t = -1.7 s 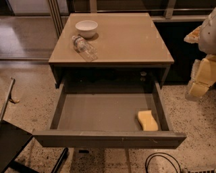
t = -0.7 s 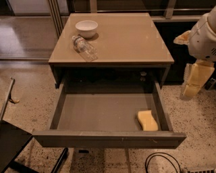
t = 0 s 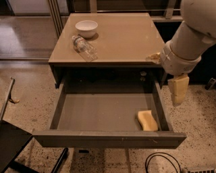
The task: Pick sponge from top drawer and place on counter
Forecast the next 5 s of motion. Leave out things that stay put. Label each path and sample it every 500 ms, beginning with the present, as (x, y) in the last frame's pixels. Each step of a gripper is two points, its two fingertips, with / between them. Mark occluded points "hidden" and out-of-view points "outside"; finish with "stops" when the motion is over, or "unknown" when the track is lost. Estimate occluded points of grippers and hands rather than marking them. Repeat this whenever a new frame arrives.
robot gripper: (146, 59)/(176, 105) (135, 71)/(170, 112) (125, 84)/(164, 118) (123, 85)/(163, 117) (120, 87)/(161, 114) (118, 92)/(158, 115) (116, 98)/(156, 117) (117, 102)/(155, 117) (120, 103)/(157, 118) (121, 106)/(158, 120) (122, 108)/(156, 120)

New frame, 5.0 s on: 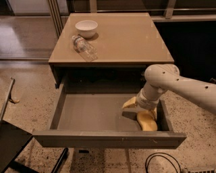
yellow sponge: (147, 121) (141, 120) (139, 118) (140, 111) (142, 92) (140, 75) (140, 69) (140, 67) (138, 57) (138, 51) (137, 48)
robot gripper: (122, 108)/(156, 120) (127, 110)/(148, 118) (130, 109)/(146, 115) (132, 102)/(147, 109) (137, 81)/(151, 91) (138, 64)/(149, 75) (139, 58)/(149, 70) (140, 56)/(150, 68) (140, 47)/(148, 59) (142, 42)/(148, 54) (142, 41)/(146, 53)

